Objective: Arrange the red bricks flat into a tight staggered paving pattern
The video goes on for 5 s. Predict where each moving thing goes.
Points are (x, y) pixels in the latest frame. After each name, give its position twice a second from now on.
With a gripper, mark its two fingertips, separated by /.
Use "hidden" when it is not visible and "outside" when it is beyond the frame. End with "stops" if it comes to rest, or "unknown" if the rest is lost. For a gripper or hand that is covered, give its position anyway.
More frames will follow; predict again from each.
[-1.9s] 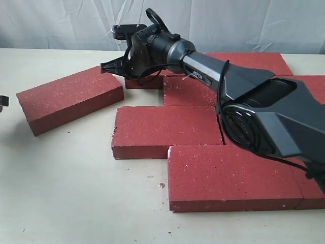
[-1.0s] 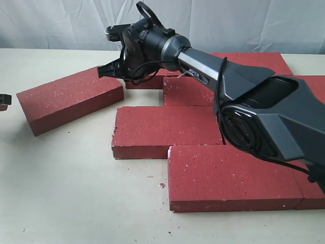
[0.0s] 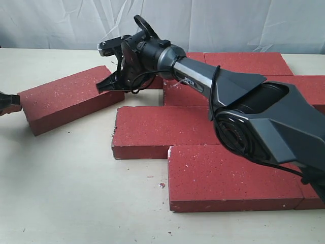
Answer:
red brick: (72, 100) (64, 102) (63, 106) (63, 106) (66, 103) (72, 100) stops
robot's left gripper: (21, 108)/(22, 108) (11, 105)/(11, 105) (3, 103)/(3, 102) (6, 106)/(6, 106) (15, 102)/(15, 102) (25, 95)/(25, 95) (8, 89)/(8, 89) (0, 90)/(1, 90) (4, 87)/(4, 87) (8, 80)/(8, 80) (30, 66)/(30, 66)
robot's right gripper: (123, 90)/(123, 90) (115, 92)/(115, 92) (124, 90)/(124, 90) (120, 89)/(120, 89) (117, 93)/(117, 93) (123, 93)/(123, 93) (133, 95)/(133, 95) (137, 79)/(137, 79) (161, 105)/(161, 105) (177, 92)/(177, 92) (174, 89)/(174, 89)

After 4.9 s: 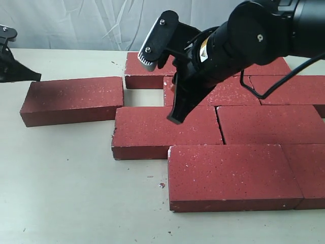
red brick: (73, 101) (73, 101) (73, 101) (81, 100) (87, 99) (87, 99) (90, 99) (97, 98) (100, 98) (102, 98) (111, 99)
robot's left gripper: (20, 74)/(20, 74) (17, 70)/(17, 70) (22, 90)/(22, 90) (43, 85)/(43, 85) (6, 71)/(6, 71) (5, 97)/(5, 97) (36, 101)/(36, 101) (52, 100)/(52, 100) (51, 101)/(51, 101) (55, 99)/(56, 99) (70, 100)/(70, 100)
robot's right gripper: (175, 90)/(175, 90) (174, 89)/(174, 89) (165, 90)/(165, 90) (163, 86)/(163, 86) (163, 86)/(163, 86) (163, 86)/(163, 86) (161, 85)/(161, 85) (161, 84)/(161, 84) (183, 78)/(183, 78) (247, 61)/(247, 61) (246, 60)/(246, 60)

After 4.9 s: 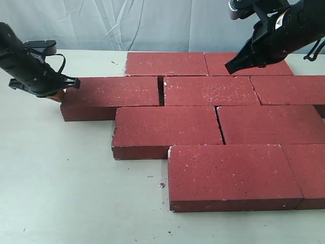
robot's left gripper: (66, 99)/(66, 99) (74, 98)/(74, 98) (69, 98)/(69, 99) (34, 96)/(34, 96) (22, 81)/(22, 81) (10, 58)/(10, 59) outside outside outside outside outside
robot's right gripper: (246, 60)/(246, 60) (245, 60)/(245, 60) (243, 58)/(243, 58) (237, 48)/(237, 48) (237, 51)/(237, 51) (308, 65)/(308, 65) outside outside outside stops

